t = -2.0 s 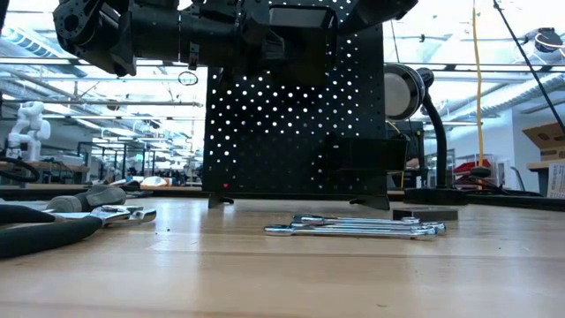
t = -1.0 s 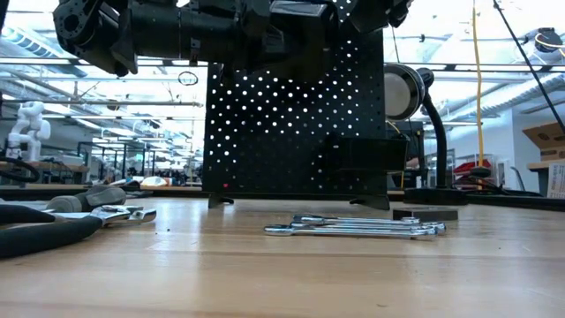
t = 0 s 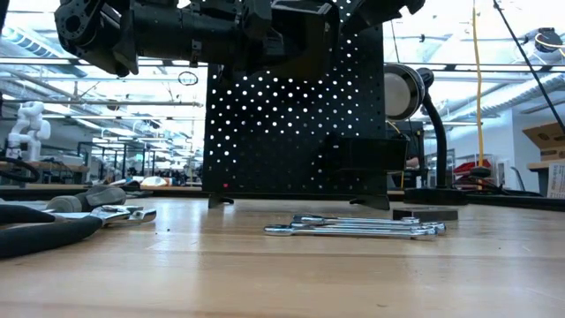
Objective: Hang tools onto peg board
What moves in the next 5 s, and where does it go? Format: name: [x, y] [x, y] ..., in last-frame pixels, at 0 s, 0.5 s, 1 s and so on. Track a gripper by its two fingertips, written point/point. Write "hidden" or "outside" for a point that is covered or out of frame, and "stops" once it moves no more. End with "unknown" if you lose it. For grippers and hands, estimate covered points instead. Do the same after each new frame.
robot's left gripper: [298, 49]/[300, 47] [298, 50]/[300, 48] [298, 49]/[300, 47] [299, 42]/[301, 40] [310, 44]/[312, 42] [308, 46]/[310, 44] stops
robot's right gripper: [341, 31]/[342, 26] [331, 31]/[331, 28] [328, 35]/[328, 35] [327, 32]/[327, 32] [327, 32]/[327, 32] [327, 31]/[327, 31] [326, 33]/[326, 31] [343, 40]/[345, 39] [386, 41]/[396, 39] [396, 36]/[401, 40] [369, 38]/[376, 43]

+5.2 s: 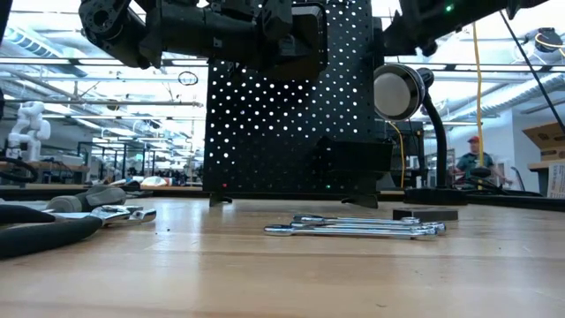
black plastic bin: [292, 41] [291, 39] [287, 34] [285, 37] [290, 51] [285, 68] [283, 75] stops
robot's left gripper: [306, 50]/[308, 49] [306, 50]/[308, 48] [304, 52]/[306, 50] [300, 53]/[302, 52] [300, 60]/[302, 59] [295, 71]/[297, 69] [286, 43]/[288, 40] [222, 4]/[223, 2] [175, 19]/[175, 17] [169, 59]/[169, 57] [164, 91]/[164, 90]
robot's right gripper: [364, 48]/[370, 52] [356, 55]/[361, 59] [354, 49]/[358, 54] [355, 52]/[359, 57] [355, 52]/[359, 57] [356, 52]/[359, 57] [366, 67]/[367, 71] [384, 61]/[380, 69] [382, 31]/[382, 31] [430, 41]/[430, 41] [447, 79]/[447, 79]

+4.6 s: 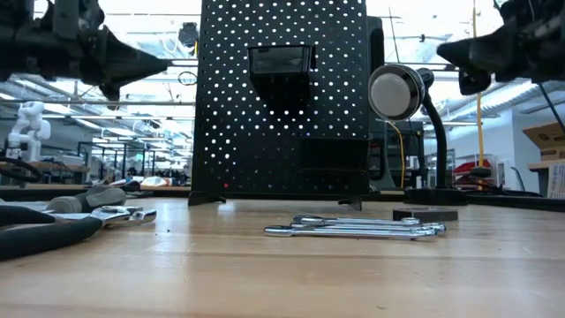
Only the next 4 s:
robot's left gripper: [167, 63]/[166, 61] [163, 90]/[163, 89] [147, 88]/[146, 86] [144, 75]/[143, 73] stops
robot's right gripper: [434, 47]/[434, 47] [449, 72]/[449, 72] [452, 67]/[452, 67] stops

